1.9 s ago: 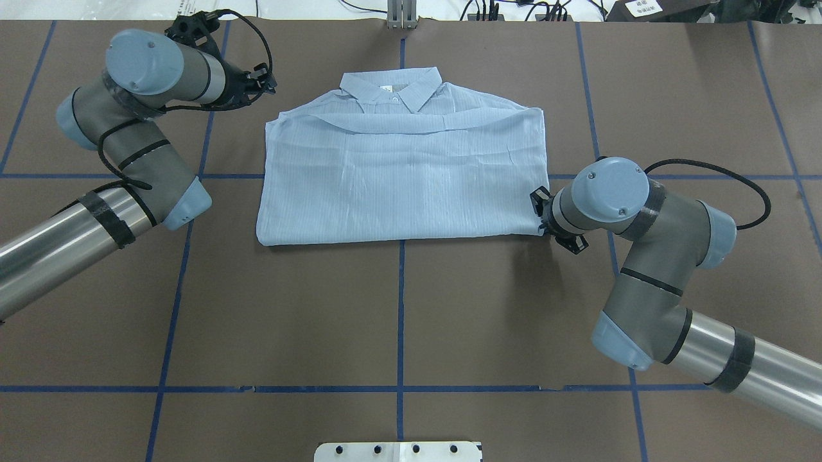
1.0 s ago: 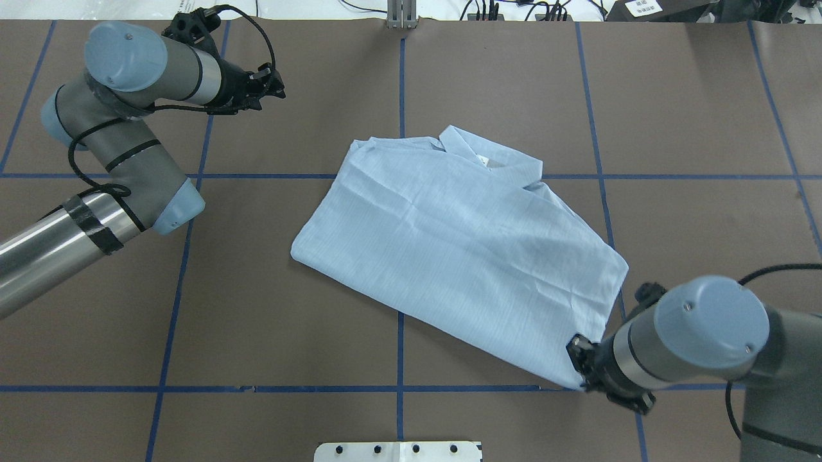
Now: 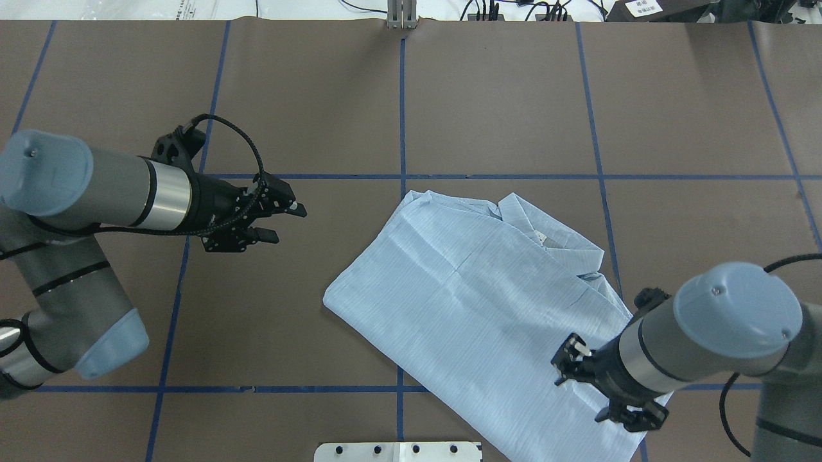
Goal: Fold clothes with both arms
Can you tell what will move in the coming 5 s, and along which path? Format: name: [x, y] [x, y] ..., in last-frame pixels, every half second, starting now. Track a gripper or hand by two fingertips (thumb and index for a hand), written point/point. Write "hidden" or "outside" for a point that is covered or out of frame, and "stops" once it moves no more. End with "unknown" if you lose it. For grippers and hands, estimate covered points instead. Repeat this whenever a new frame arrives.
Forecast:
light blue collared shirt: [498, 323] [498, 323] [498, 323] [498, 323] [498, 323] [494, 320] [483, 310] [453, 278] [418, 242] stops
robot's left gripper: [280, 234]/[305, 211] [312, 297]/[340, 273] [333, 336]/[359, 314] [339, 330]/[362, 311] [335, 321]/[357, 303] [335, 291]/[339, 289] [320, 233]/[320, 233] [329, 134]/[329, 134] [343, 95]/[344, 94] [323, 118]/[347, 99] [302, 133]/[329, 112]
robot's right gripper: [564, 389]/[598, 419] [552, 266]/[594, 308] [563, 235]/[604, 274] [566, 233]/[607, 271] [568, 231]/[609, 268] [567, 230]/[609, 267] [567, 230]/[609, 267] [569, 231]/[610, 267] [561, 227]/[601, 263] [521, 247]/[560, 282] [486, 305]/[524, 341]

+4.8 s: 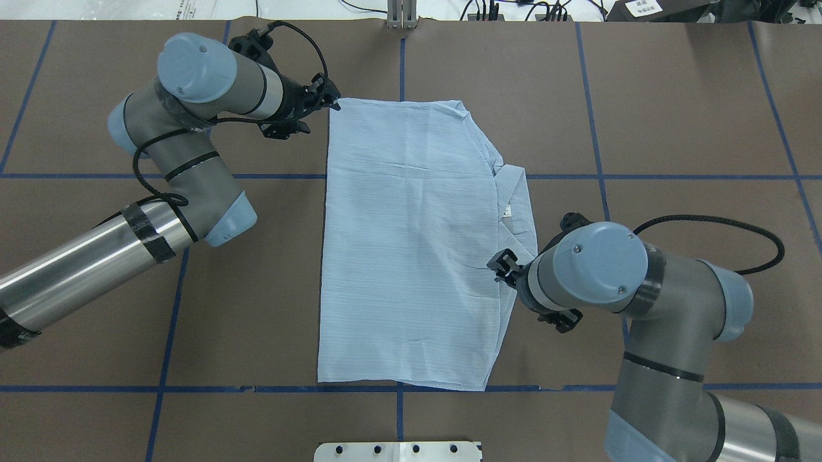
robot's left gripper: [310, 128]/[337, 108] [299, 136]/[327, 115] [298, 138]/[326, 117] [298, 138]/[326, 117] [300, 138]/[327, 117] [303, 140]/[330, 118] [304, 161]/[331, 137] [312, 280]/[338, 255] [325, 356]/[352, 333] [326, 369]/[352, 347] [321, 379]/[348, 357]
robot's right gripper: [501, 278]/[540, 314] [474, 330]/[511, 368] [466, 339]/[501, 375] [463, 339]/[491, 369] [475, 350]/[481, 356] [481, 352]/[481, 352] stops

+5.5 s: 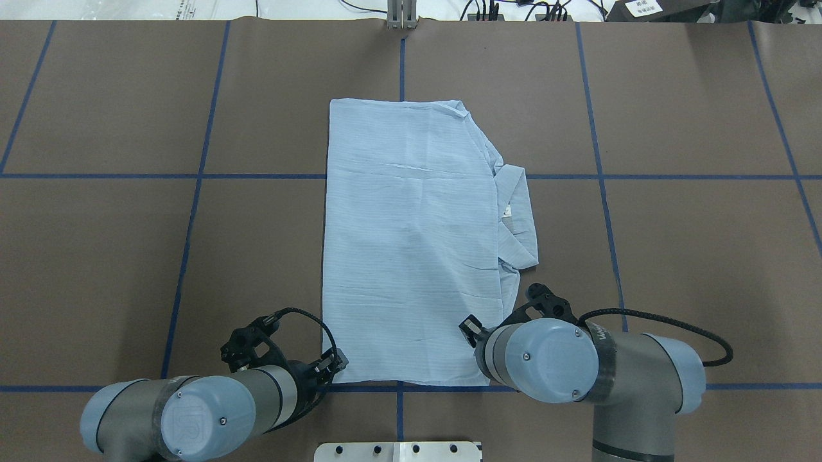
light blue collared shirt: [417, 244] [417, 244] [418, 244] [424, 251] [424, 227] [423, 204] [424, 192] [424, 179] [423, 173] stops
robot's left gripper: [315, 384]/[342, 363] [323, 381]/[336, 370] [335, 376]/[335, 376] [346, 376]/[346, 376] [333, 306]/[333, 306] [336, 212]/[337, 212] [342, 152]/[342, 152] [337, 123]/[337, 123] [334, 110]/[334, 110] [331, 111]/[332, 111] [319, 104]/[341, 86]
robot's right gripper: [481, 351]/[481, 351] [482, 351]/[482, 351] [483, 351]/[483, 351] [493, 348]/[493, 348] [502, 286]/[502, 286] [498, 207]/[498, 207] [480, 151]/[481, 152] [471, 116]/[471, 116] [467, 104]/[467, 105] [462, 100]/[465, 104] [454, 73]/[480, 103]

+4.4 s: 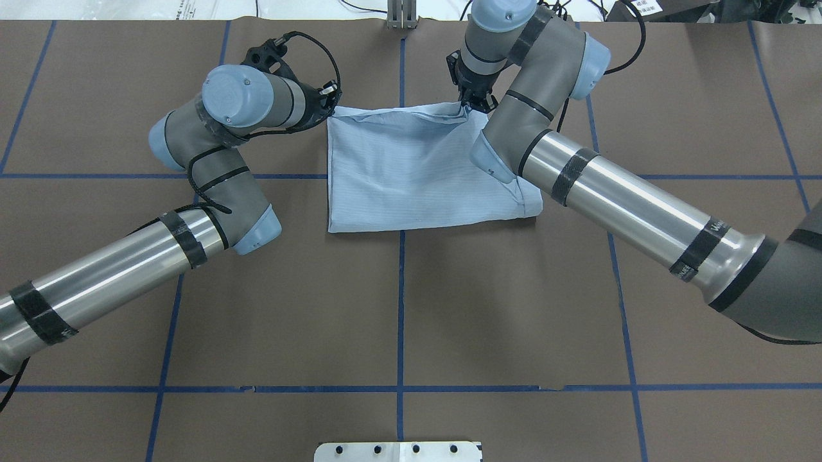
robot's left gripper: [332, 111]/[332, 111] [324, 108]/[341, 95] [287, 96]/[310, 79] [149, 90]/[175, 85] [3, 77]/[31, 86] outside outside outside outside outside outside
robot's right gripper: [464, 102]/[465, 103] [454, 85]/[473, 107] [497, 52]/[527, 86] [628, 69]/[671, 94] [796, 111]/outside outside outside outside outside outside outside

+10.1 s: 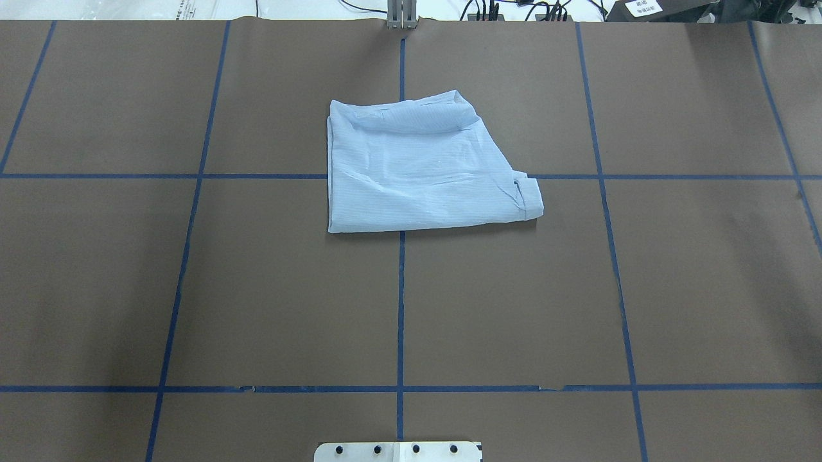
light blue collared shirt: [421, 168] [421, 168] [421, 168] [421, 168] [379, 207] [337, 246] [284, 294] [216, 351] [201, 360] [198, 386] [202, 393]
metal reacher grabber tool: hidden hidden hidden [578, 439] [494, 414] [411, 388] [368, 358] [439, 325] [505, 332] [522, 329] [518, 326]
human hand with bracelet: outside outside outside outside outside outside outside [128, 361]/[103, 360] [101, 345]/[81, 335] outside outside

